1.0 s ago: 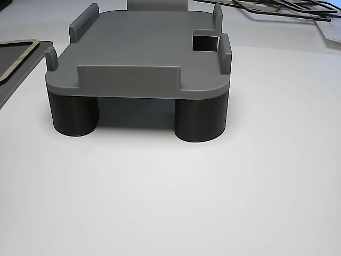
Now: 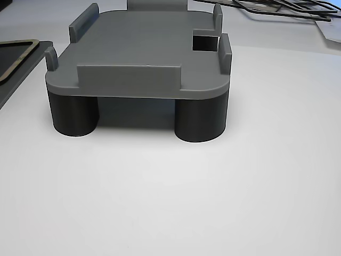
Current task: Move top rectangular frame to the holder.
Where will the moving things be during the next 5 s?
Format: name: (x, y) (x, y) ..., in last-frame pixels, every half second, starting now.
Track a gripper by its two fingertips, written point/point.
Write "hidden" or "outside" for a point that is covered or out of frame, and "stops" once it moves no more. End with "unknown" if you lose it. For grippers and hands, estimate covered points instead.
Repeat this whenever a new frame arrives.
black rectangular frame with beige tape: (6, 60) (6, 60) (6, 60) (6, 60) (6, 60) hidden hidden hidden hidden hidden (152, 11)

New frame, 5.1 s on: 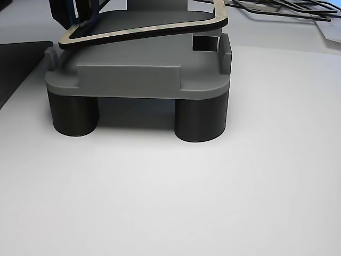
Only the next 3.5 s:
black rectangular frame with beige tape: (152, 11) (148, 17) (146, 21) (144, 24) (144, 29) (145, 35) (146, 40) (146, 40)
black robot gripper: (69, 30)/(84, 28) (64, 36)/(78, 34) (62, 39)/(76, 37) (60, 42)/(76, 40) outside outside outside outside

